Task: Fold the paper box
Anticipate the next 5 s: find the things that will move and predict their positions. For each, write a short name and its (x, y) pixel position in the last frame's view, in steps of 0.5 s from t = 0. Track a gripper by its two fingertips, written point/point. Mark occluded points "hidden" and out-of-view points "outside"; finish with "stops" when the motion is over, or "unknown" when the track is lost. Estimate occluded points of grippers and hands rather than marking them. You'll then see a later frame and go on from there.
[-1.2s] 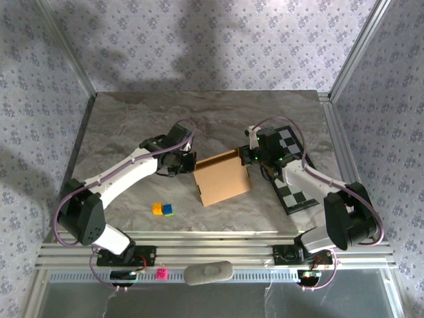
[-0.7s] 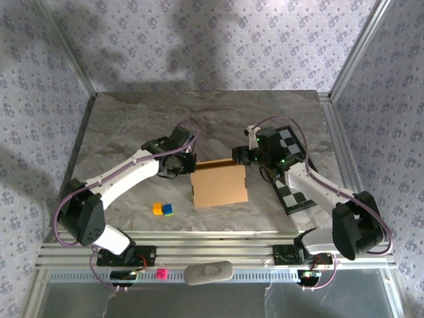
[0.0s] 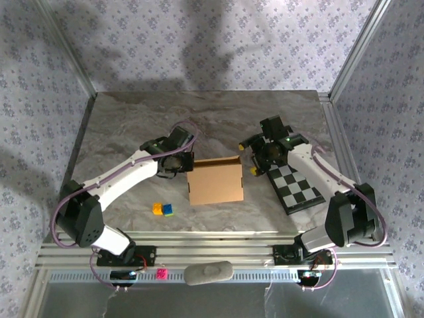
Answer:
brown cardboard box: (215, 180) (213, 179) (212, 182) (210, 177) (204, 156) (205, 152) (209, 159) (208, 161) (208, 164) stops
robot's left gripper: (187, 165)/(187, 165) (186, 164)/(186, 164) (185, 163)/(185, 163) (184, 162)/(184, 162) (176, 137)/(176, 137) (176, 138)/(176, 138) (180, 141)/(180, 141) (180, 151)/(180, 151) (181, 154)/(181, 154) (177, 157)/(181, 158) (168, 163)/(181, 164)
robot's right gripper: (241, 150)/(250, 168) (236, 155)/(240, 174) (237, 163)/(239, 172) (237, 163)/(238, 167) (226, 134)/(227, 137) (228, 131)/(230, 139) (223, 133)/(226, 151) (224, 136)/(226, 155) (222, 148)/(225, 165) (222, 151)/(225, 164) (224, 152)/(225, 163)

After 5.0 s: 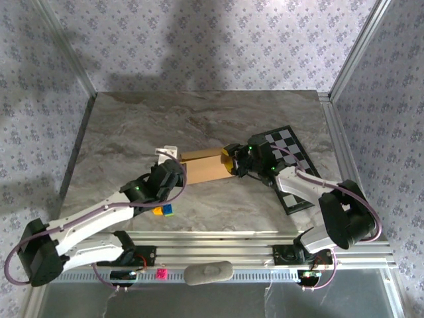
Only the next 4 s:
brown cardboard box: (207, 166) (208, 166) (208, 166) (209, 167) (213, 168) stops
robot's left gripper: (169, 163)/(181, 164) (161, 161)/(174, 152) (177, 167)/(184, 157) (182, 161)/(182, 161) (185, 167)/(186, 166) (182, 186)/(187, 182) (172, 173)/(184, 164) (126, 160)/(148, 146) (113, 169)/(138, 166)
robot's right gripper: (224, 152)/(225, 163) (224, 153)/(226, 163) (224, 153)/(226, 164) (224, 153)/(226, 163) (227, 156)/(229, 164) (237, 187)/(241, 193) (247, 177)/(260, 191) (301, 137)/(325, 151) (287, 164)/(311, 168)

